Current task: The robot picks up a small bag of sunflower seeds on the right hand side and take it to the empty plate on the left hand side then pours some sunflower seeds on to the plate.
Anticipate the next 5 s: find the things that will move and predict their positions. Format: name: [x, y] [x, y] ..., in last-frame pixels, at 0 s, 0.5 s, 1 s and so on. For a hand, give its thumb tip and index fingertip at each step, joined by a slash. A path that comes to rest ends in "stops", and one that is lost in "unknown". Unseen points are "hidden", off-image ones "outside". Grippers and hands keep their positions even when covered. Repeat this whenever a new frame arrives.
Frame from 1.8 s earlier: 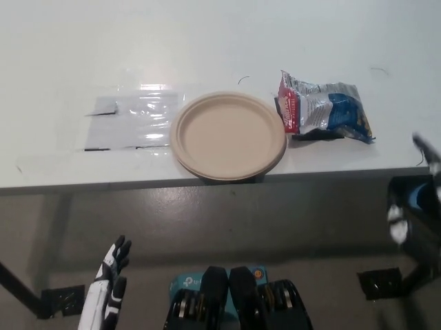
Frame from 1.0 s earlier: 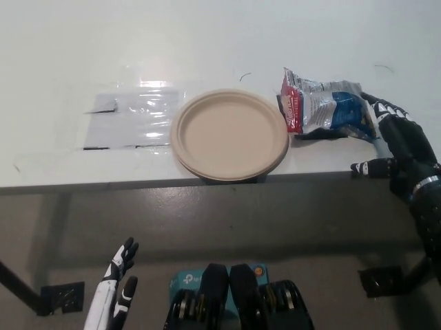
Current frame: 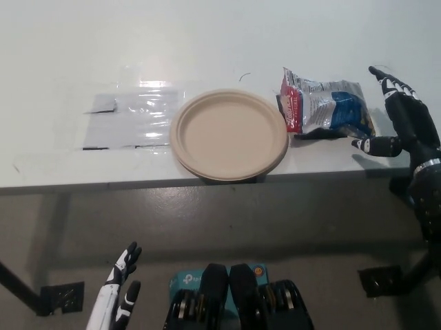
red, white and blue bag of sunflower seeds: [325, 108] [325, 108] [325, 108] [325, 108] [325, 108] [325, 107] [325, 107] [325, 107] [325, 107] [319, 100] [316, 88]
left robot hand: [136, 283]/[134, 243] [139, 285]/[136, 245] [139, 287]/[137, 247] [139, 288]/[137, 247] [139, 288]/[136, 247] [139, 287]/[136, 246] [138, 286]/[135, 244] [138, 284]/[134, 242] [139, 283]/[135, 241] [139, 278]/[136, 235] [137, 275]/[134, 233]
right robot hand: [354, 143]/[371, 68] [342, 138]/[359, 67] [338, 134]/[351, 61] [334, 134]/[350, 62] [328, 134]/[346, 63] [318, 133]/[333, 63] [316, 134]/[330, 65] [323, 135]/[335, 70] [335, 127]/[340, 84] [325, 121]/[331, 85] [313, 106]/[325, 73]

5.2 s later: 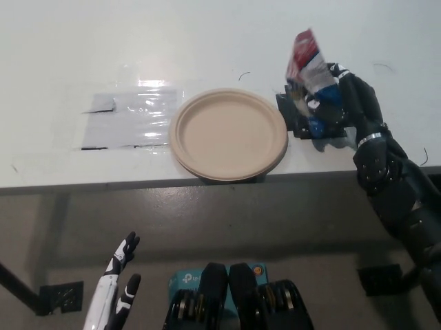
red, white and blue bag of sunflower seeds: [316, 82] [317, 70] [303, 63] [284, 71] [272, 88] [261, 95] [259, 94] [264, 96] [268, 97] [273, 95] [273, 88]
left robot hand: [136, 275]/[133, 233] [134, 273]/[131, 231] [134, 270]/[130, 228] [134, 267]/[130, 225] [134, 264]/[130, 222] [134, 263]/[131, 221] [134, 261]/[131, 219] [135, 260]/[131, 217] [135, 257]/[131, 214] [134, 252]/[130, 209] [134, 250]/[131, 207]
right robot hand: [308, 98]/[324, 67] [311, 85]/[327, 52] [300, 81]/[308, 45] [283, 89]/[281, 53] [280, 108]/[268, 72] [276, 113]/[256, 77] [276, 109]/[253, 76] [279, 107]/[257, 78] [282, 107]/[261, 80] [285, 106]/[263, 81] [284, 99]/[262, 75]

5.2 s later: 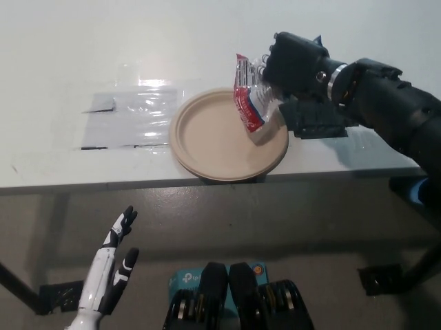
red, white and blue bag of sunflower seeds: [272, 84] [274, 67] [276, 66] [277, 78] [279, 77] [284, 72] [301, 64] [319, 66] [316, 86] [305, 110] [301, 101]
left robot hand: [134, 250]/[131, 207] [135, 248]/[132, 206] [135, 246]/[132, 205] [135, 246]/[131, 205] [135, 248]/[131, 206] [133, 252]/[130, 210] [130, 258]/[126, 217] [125, 262]/[121, 222] [123, 263]/[118, 222] stops
right robot hand: [282, 94]/[260, 72] [282, 78]/[259, 56] [283, 77]/[260, 56] [286, 89]/[262, 70] [289, 89]/[266, 69] [294, 85]/[274, 59] [306, 76]/[302, 44] [323, 73]/[326, 41] [322, 97]/[322, 54] [313, 128]/[315, 75] [306, 106]/[313, 42]

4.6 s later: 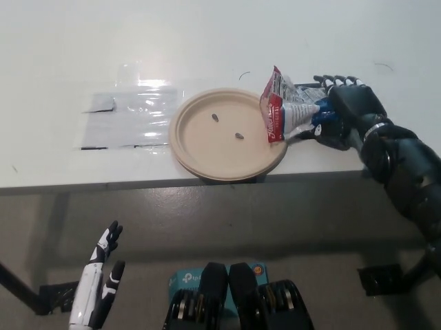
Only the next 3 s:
red, white and blue bag of sunflower seeds: [305, 110] [300, 98] [299, 100] stops
left robot hand: [121, 262]/[116, 222] [120, 262]/[115, 223] [122, 259]/[116, 221] [128, 237]/[123, 201] [129, 219]/[126, 183] [132, 225]/[131, 189] [131, 232]/[131, 196]
right robot hand: [312, 130]/[316, 78] [305, 100]/[313, 33] [330, 90]/[350, 17] [348, 150]/[380, 67] [321, 234]/[354, 151] [306, 260]/[343, 187] [301, 269]/[338, 197]

